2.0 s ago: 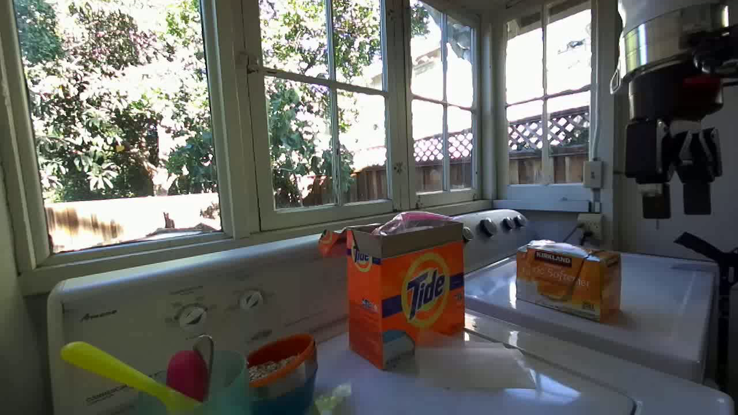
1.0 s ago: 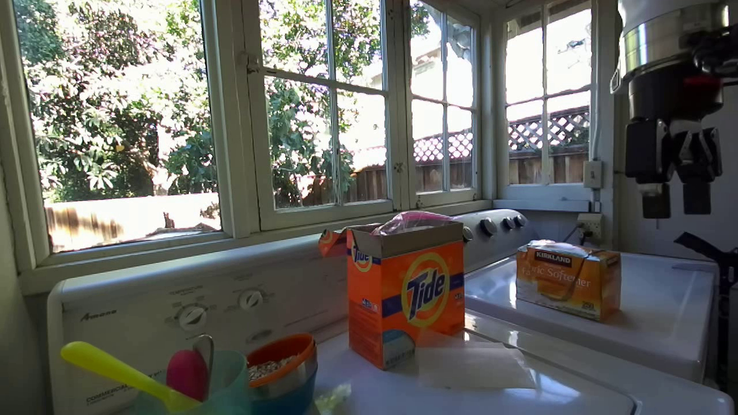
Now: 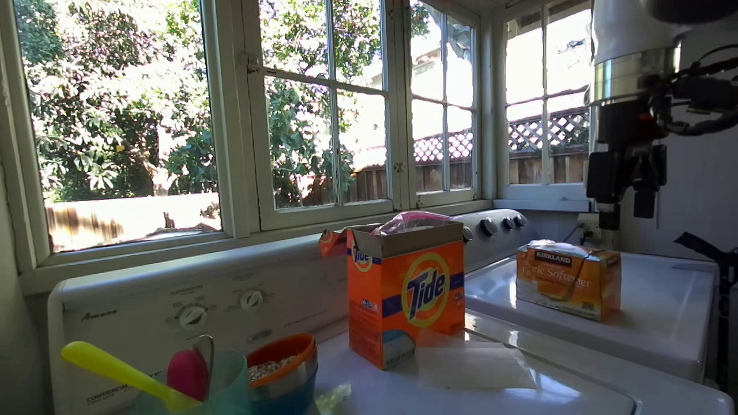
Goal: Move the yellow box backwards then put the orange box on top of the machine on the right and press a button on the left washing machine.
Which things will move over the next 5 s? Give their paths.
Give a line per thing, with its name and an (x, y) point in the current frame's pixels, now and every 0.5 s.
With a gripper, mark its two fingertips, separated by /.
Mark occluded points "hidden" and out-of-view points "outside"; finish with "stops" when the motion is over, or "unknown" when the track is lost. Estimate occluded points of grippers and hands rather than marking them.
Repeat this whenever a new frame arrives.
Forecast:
yellow fabric softener box: (567, 281) (567, 281) (567, 281) (567, 281) (567, 282) (567, 282) (569, 282) (562, 278) (546, 270) (529, 265) (511, 263)
gripper: (642, 217)/(611, 229) (615, 239)/(590, 252) (596, 239)/(576, 255) (581, 244)/(552, 259) (571, 243)/(540, 256) (572, 244)/(545, 259) (559, 251)/(547, 259) (547, 254)/(546, 256) (536, 244)/(536, 245) (525, 244)/(525, 245) (505, 234)/(505, 234)

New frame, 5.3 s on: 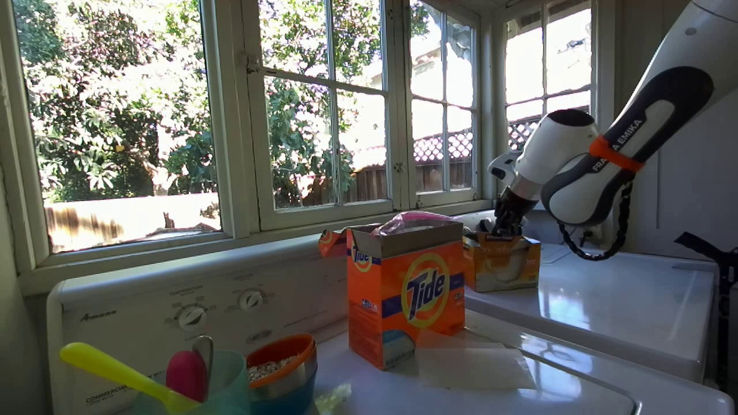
yellow fabric softener box: (502, 262) (494, 260) (487, 258) stops
gripper: (495, 234)/(495, 235) (491, 236)/(491, 237) (483, 226)/(484, 227) (477, 224)/(480, 233) (476, 213)/(488, 239) (494, 203)/(507, 229) (508, 182)/(518, 203) (480, 174)/(500, 196) (468, 177)/(492, 199) (428, 178)/(466, 197) (425, 201)/(472, 216)

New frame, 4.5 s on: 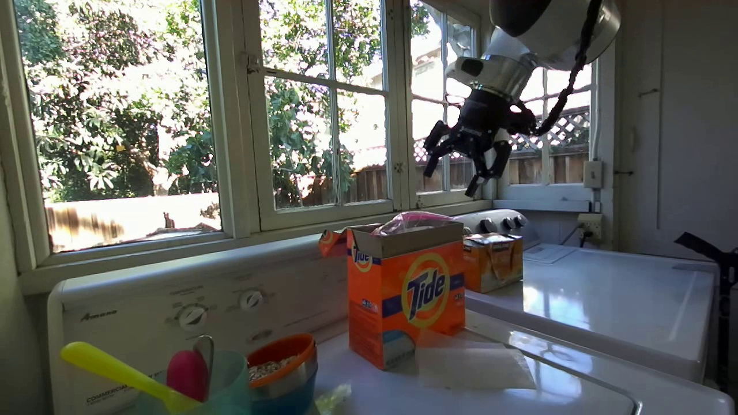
orange Tide box: (405, 290) (405, 290) (405, 290) (405, 290) (405, 290) (405, 290) (404, 290) (401, 289) (426, 287) (459, 285) (491, 284)
gripper: (428, 179)/(467, 197) (425, 202)/(472, 217) (419, 214)/(461, 231) (420, 225)/(458, 242) (419, 238)/(457, 249) (407, 245)/(440, 257) (411, 260)/(428, 266) (418, 266)/(420, 266) (418, 266)/(420, 266) (437, 255)/(438, 256) (473, 256)/(474, 256)

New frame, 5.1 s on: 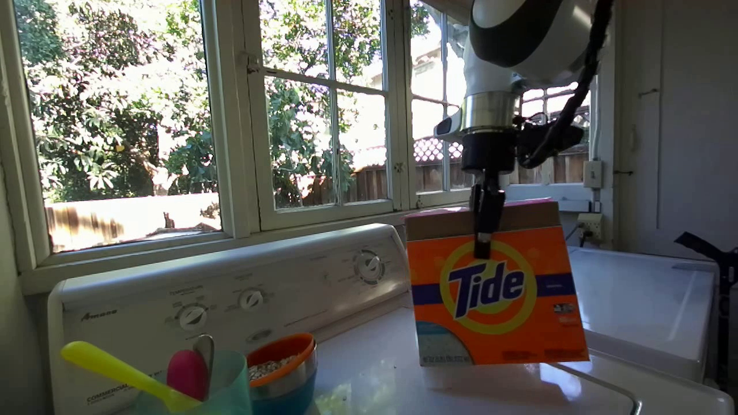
orange Tide box: (496, 284) (529, 286) (562, 289) (605, 280) (630, 254) (622, 256) (610, 262) (599, 263) (588, 261) stops
gripper: (481, 258)/(482, 259) (506, 270)/(506, 270) (545, 261)/(544, 261) (574, 248)/(573, 248) (593, 226)/(591, 225) (595, 215)/(593, 215) (588, 238)/(587, 239) (569, 240)/(568, 243) (596, 219)/(591, 231) (605, 170)/(590, 178) (557, 172)/(527, 164)

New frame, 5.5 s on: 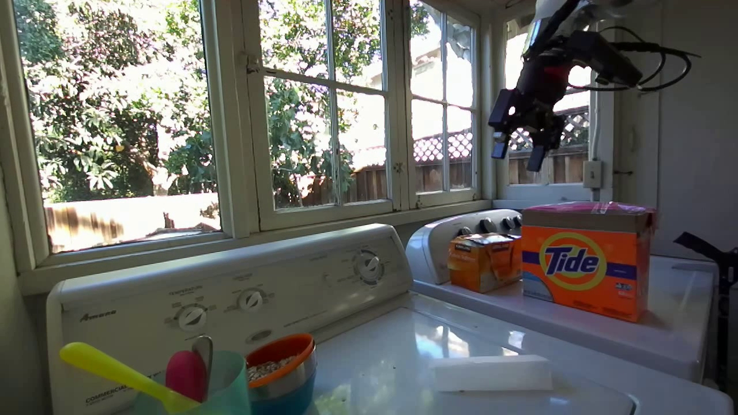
gripper: (533, 172)/(501, 161) (426, 169)/(401, 162) (390, 207)/(363, 204) (389, 209)/(362, 206) (379, 236)/(348, 240) (373, 245)/(340, 252) (374, 248)/(341, 257) (359, 257)/(330, 266) (354, 261)/(334, 267) (348, 263)/(337, 267) (335, 266)/(335, 266)

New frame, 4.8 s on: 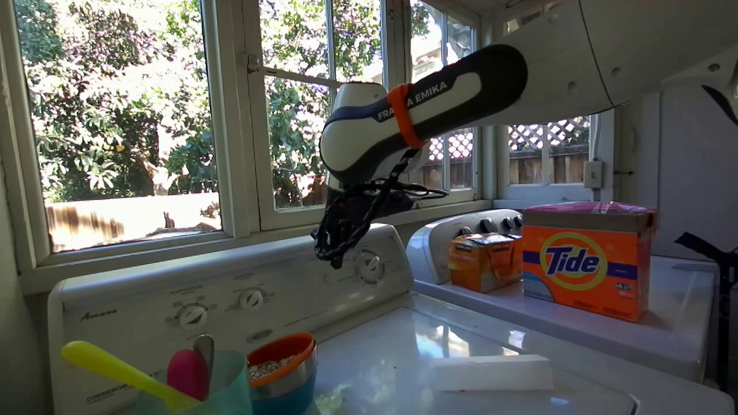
gripper: (337, 266)/(337, 266) (337, 270)/(336, 270) (342, 279)/(342, 279) (346, 285)/(346, 286) (349, 284)/(348, 284) (346, 278)/(346, 278) (335, 277)/(334, 277) (335, 276)/(334, 276) (332, 278)/(332, 278) stops

